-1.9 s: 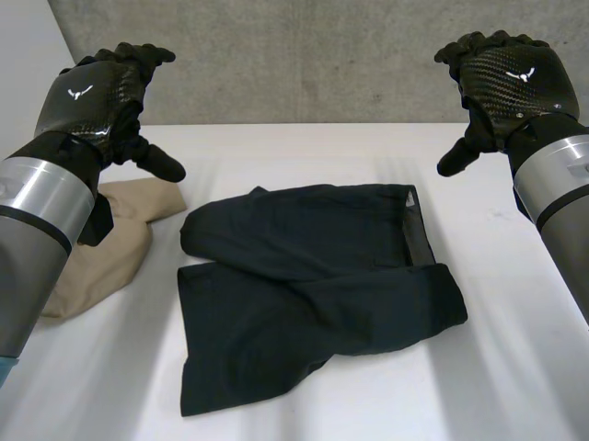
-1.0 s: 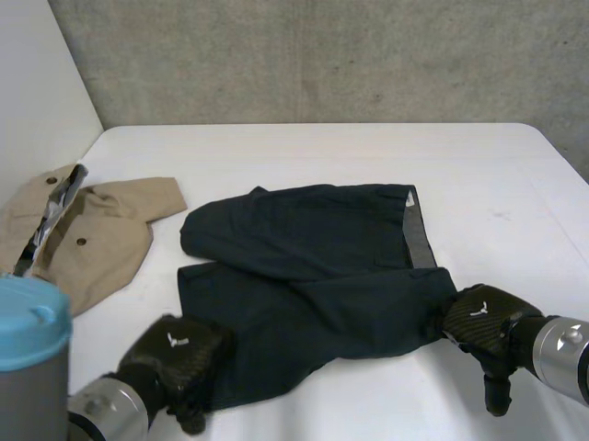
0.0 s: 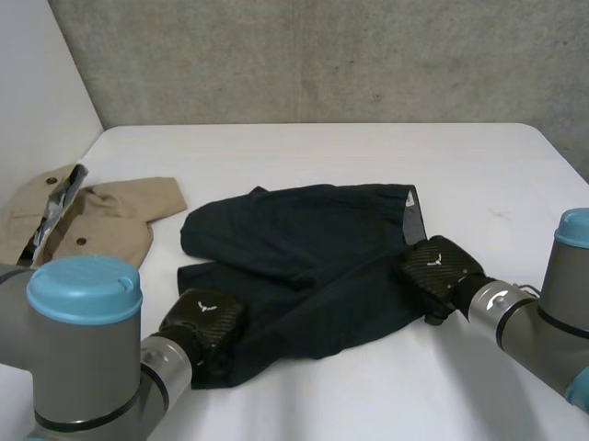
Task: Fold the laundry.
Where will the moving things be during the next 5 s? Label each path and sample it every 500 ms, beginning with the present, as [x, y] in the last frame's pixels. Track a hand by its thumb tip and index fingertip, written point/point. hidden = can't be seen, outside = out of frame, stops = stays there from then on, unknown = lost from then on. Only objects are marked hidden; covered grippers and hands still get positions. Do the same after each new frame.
dark green shorts: [302, 277] [306, 215] [322, 214] [304, 193] [278, 177] [280, 221] [276, 235] [273, 243] [273, 242] stops
left robot hand: [219, 370]/[241, 323] [168, 225]/[191, 203] [176, 150]/[199, 132] [180, 143]/[202, 119] [173, 192]/[196, 156] [192, 271]/[218, 222] [209, 229]/[233, 184] [213, 254]/[231, 211] [204, 320]/[214, 280] [203, 297]/[213, 265] [206, 289]/[220, 259]
right robot hand: [431, 321]/[399, 276] [494, 191]/[463, 152] [475, 156]/[449, 133] [437, 160]/[417, 130] [420, 196]/[401, 146] [400, 282]/[379, 222] [385, 277]/[365, 226] [381, 283]/[359, 237] [382, 290]/[354, 247] [368, 276]/[344, 242] [388, 272]/[366, 234]

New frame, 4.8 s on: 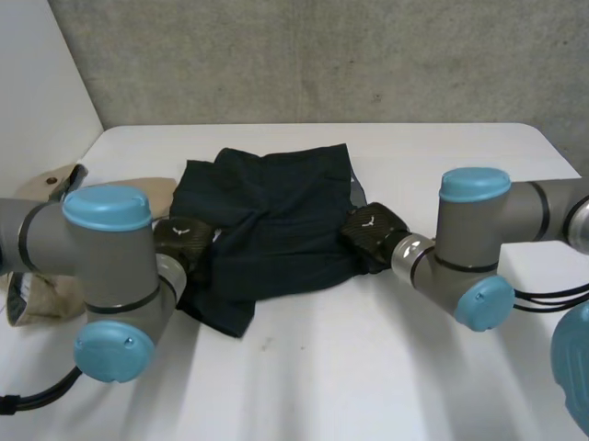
dark green shorts: [271, 234] [273, 245] [271, 239] [263, 227] [301, 244] [350, 268] [348, 235] [345, 239] [347, 239] [357, 237] [377, 253]
left robot hand: [201, 283]/[212, 255] [213, 299]/[231, 263] [234, 246]/[249, 210] [235, 214]/[246, 185] [242, 230]/[258, 196] [252, 253]/[274, 211] [261, 184]/[278, 143] [249, 197]/[271, 126] [232, 240]/[256, 157] [238, 255]/[256, 168] [238, 219]/[247, 129]
right robot hand: [364, 270]/[344, 241] [424, 274]/[399, 225] [389, 305]/[367, 247] [378, 283]/[360, 241] [423, 276]/[401, 238] [477, 277]/[448, 239] [455, 196]/[438, 160] [464, 205]/[452, 138] [473, 280]/[457, 219] [499, 260]/[484, 220] [431, 266]/[392, 222]

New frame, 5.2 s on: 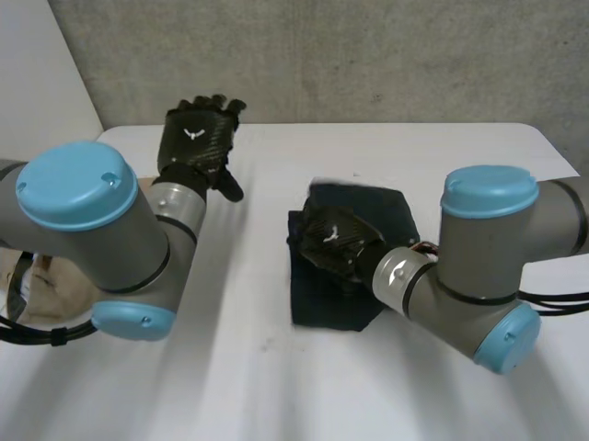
dark green shorts: [357, 257] [359, 259] [359, 263] [359, 264] [359, 264] [355, 263] [438, 238] [545, 208] [552, 214] stops
left robot hand: [238, 197]/[243, 105] [328, 232]/[354, 155] [309, 268]/[326, 208] [289, 223]/[308, 141] [257, 268]/[276, 175] [249, 282]/[269, 184] [249, 279]/[269, 180] [250, 276]/[270, 178] [251, 276]/[270, 178] [248, 268]/[266, 168] [117, 243]/[131, 165]
right robot hand: [342, 287]/[294, 241] [414, 232]/[389, 160] [409, 266]/[382, 205] [433, 239]/[418, 167] [432, 297]/[423, 228] [414, 298]/[405, 247] outside outside outside outside outside

